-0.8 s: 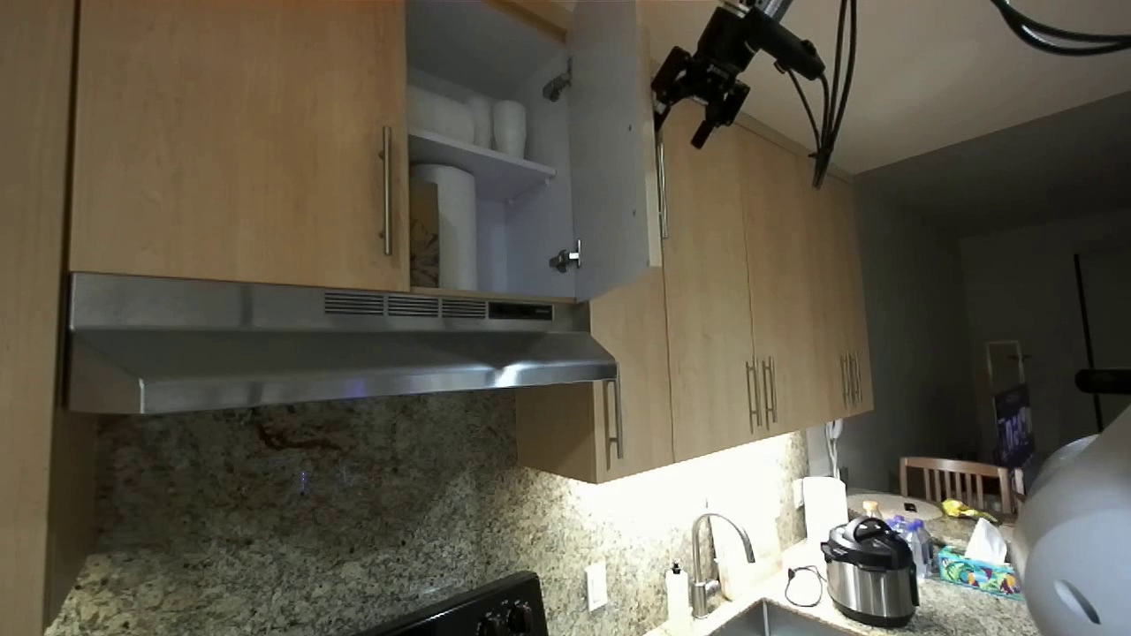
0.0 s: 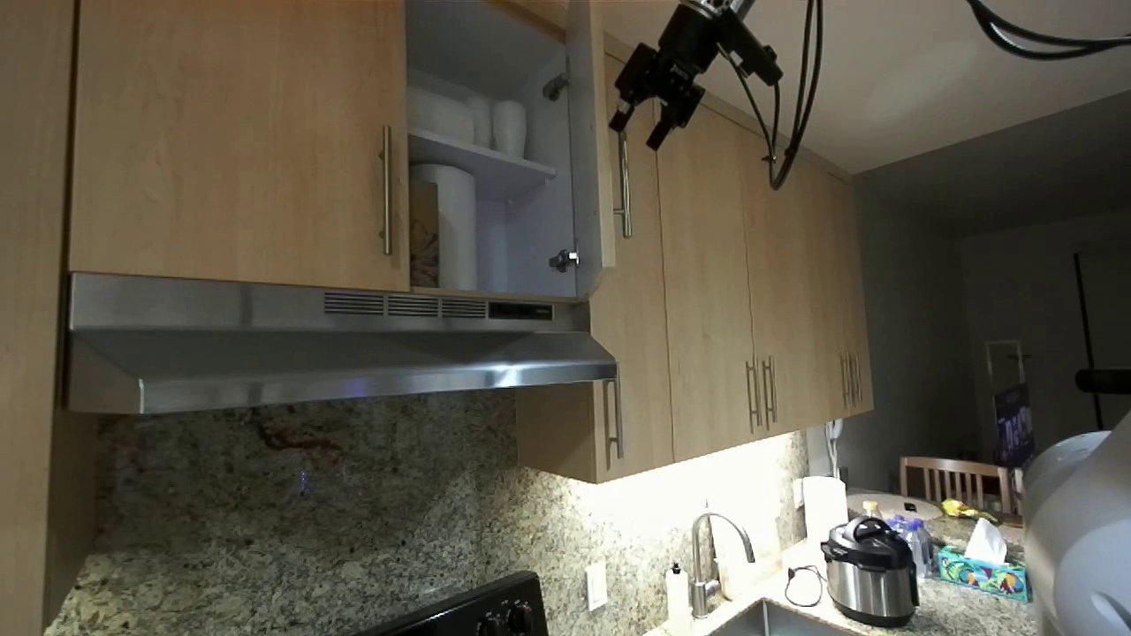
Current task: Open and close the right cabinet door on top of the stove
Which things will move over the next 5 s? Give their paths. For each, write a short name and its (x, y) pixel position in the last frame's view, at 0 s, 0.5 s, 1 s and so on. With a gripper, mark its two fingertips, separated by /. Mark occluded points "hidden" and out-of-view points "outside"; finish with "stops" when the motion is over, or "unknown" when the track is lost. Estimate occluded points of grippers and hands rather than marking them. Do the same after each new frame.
wooden cabinet door with metal handle: (592, 134) (592, 134) (591, 134) (583, 134) (569, 135) (553, 136) (534, 139) (522, 142) (514, 144) (507, 146) (501, 147)
gripper: (650, 148)/(615, 131) (630, 145)/(599, 127) (629, 147)/(602, 131) (606, 146)/(586, 125) (577, 147)/(558, 121) (545, 157)/(523, 131) (504, 143)/(470, 115) (477, 139)/(435, 112) (464, 145)/(421, 120) (480, 123)/(438, 98) (552, 115)/(514, 92)

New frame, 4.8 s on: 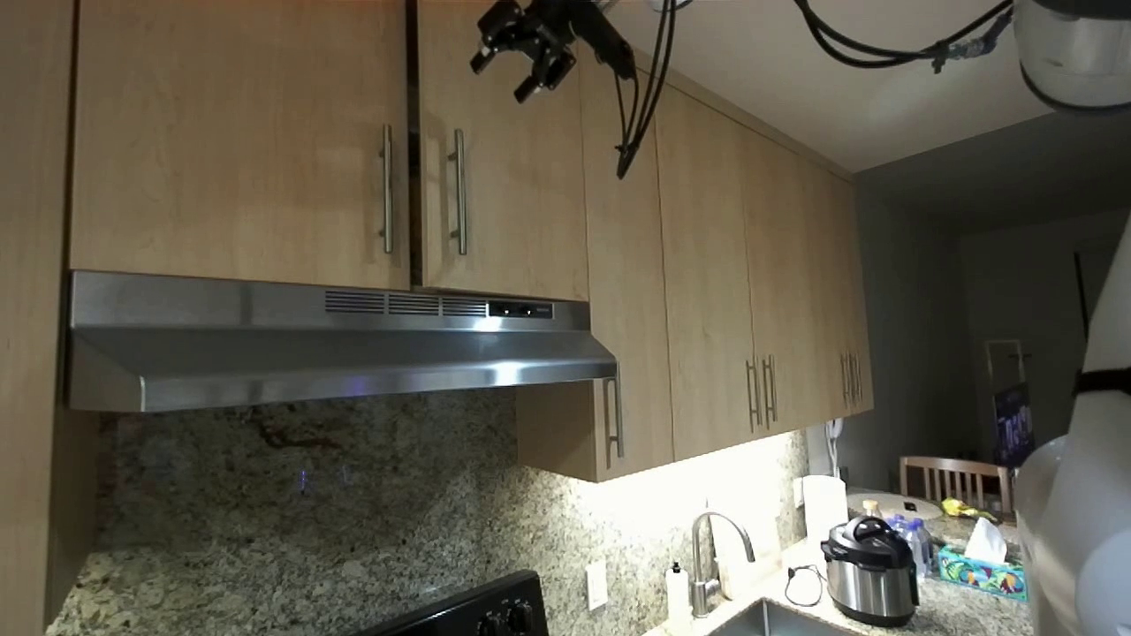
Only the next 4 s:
gripper: (516, 101)/(476, 74) (612, 166)/(575, 150) (689, 244)/(651, 242) (723, 311)/(684, 312) (729, 319)/(689, 319) (726, 337)/(687, 338) (729, 388)/(693, 391) (727, 399)/(693, 402) (709, 420)/(673, 424)

